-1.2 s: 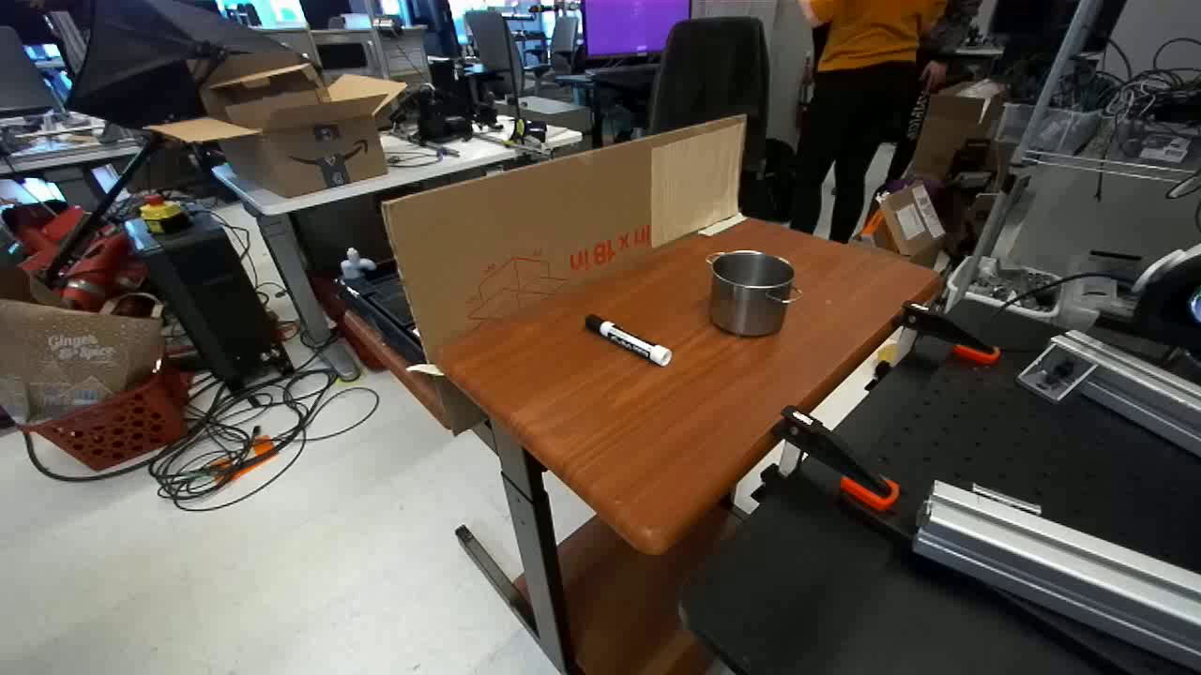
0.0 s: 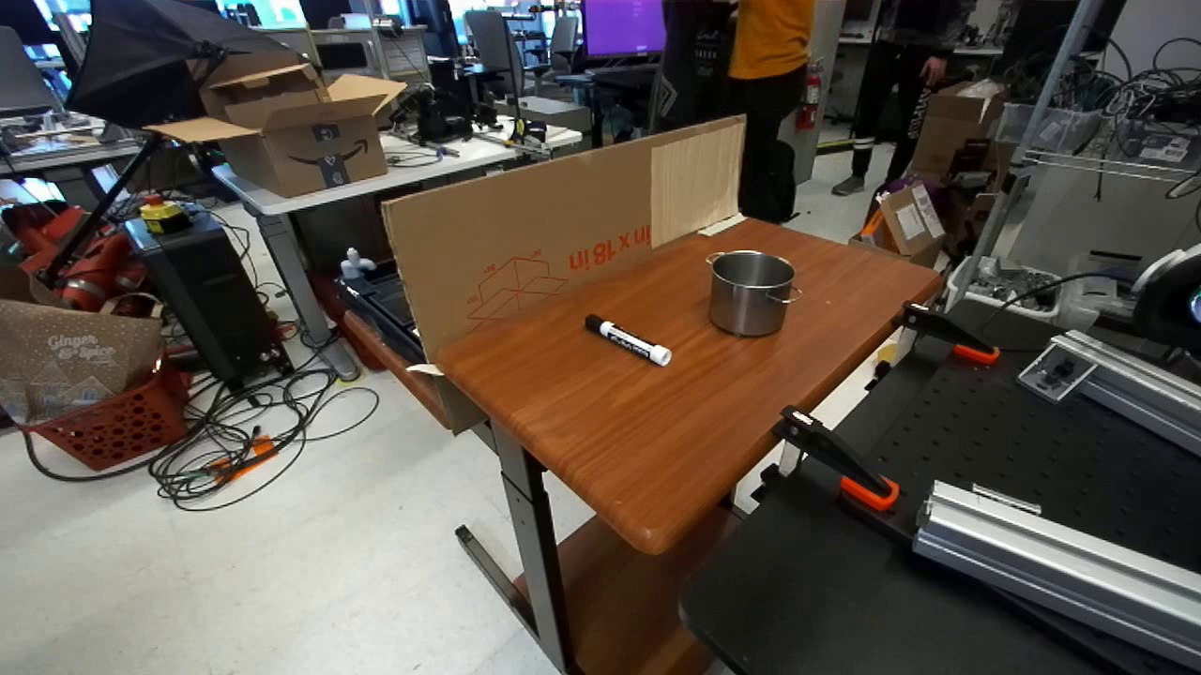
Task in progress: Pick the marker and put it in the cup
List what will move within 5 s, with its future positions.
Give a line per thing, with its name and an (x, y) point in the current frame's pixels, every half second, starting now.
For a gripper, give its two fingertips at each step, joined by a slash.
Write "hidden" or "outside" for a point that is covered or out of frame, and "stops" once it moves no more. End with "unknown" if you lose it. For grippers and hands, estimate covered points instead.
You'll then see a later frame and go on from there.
black and white marker: (629, 339) (629, 339) (629, 339) (629, 339) (629, 339) (629, 339) (629, 339) (628, 339) (626, 339) (615, 331) (599, 302)
gripper: outside/(931, 19) (884, 26)/(793, 46) (782, 75)/(698, 96) (706, 152)/(631, 175) (674, 216)/(605, 242) (663, 258)/(599, 286) (641, 286)/(579, 317) (636, 304)/(577, 336) (618, 318)/(590, 333) (606, 319)/(593, 326) (578, 280)/(564, 286)

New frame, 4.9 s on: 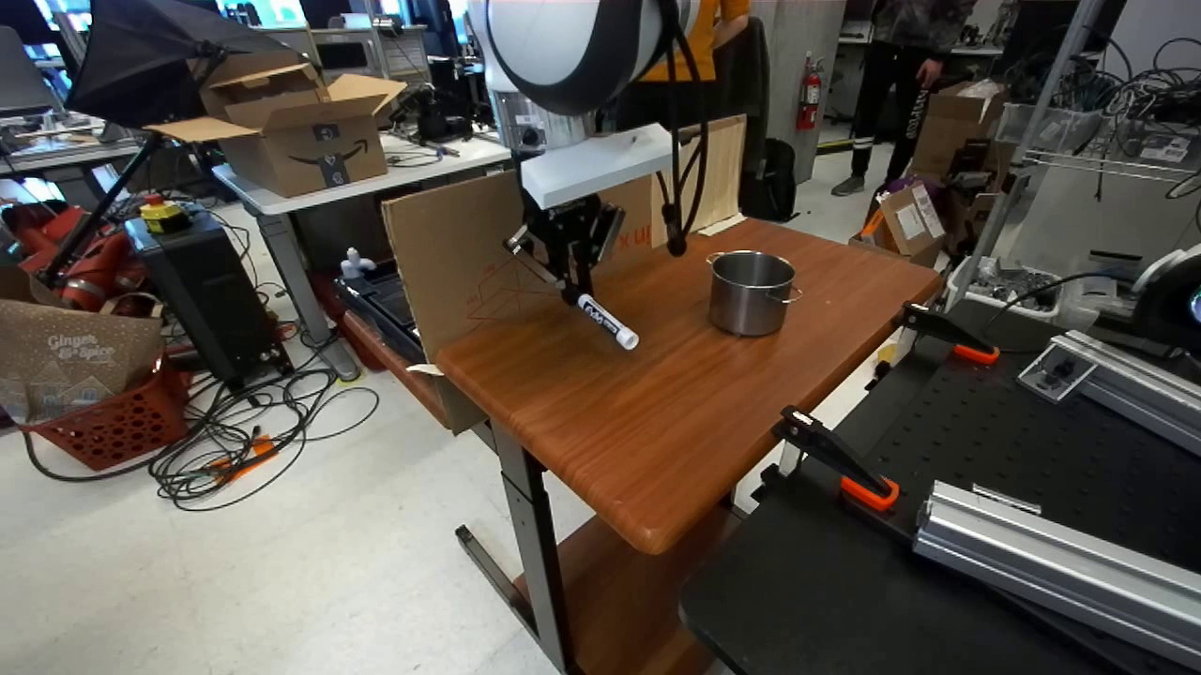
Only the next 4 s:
black and white marker: (600, 317) (595, 262) (628, 224) (670, 215) (713, 211) (738, 211) (752, 234) (753, 259) (743, 275)
gripper: (586, 296)/(573, 302) (580, 233)/(565, 238) (618, 181)/(602, 185) (664, 183)/(647, 186) (709, 170)/(693, 172) (733, 167)/(717, 168) (755, 202)/(739, 205) (750, 226)/(735, 230) (764, 223)/(713, 237)

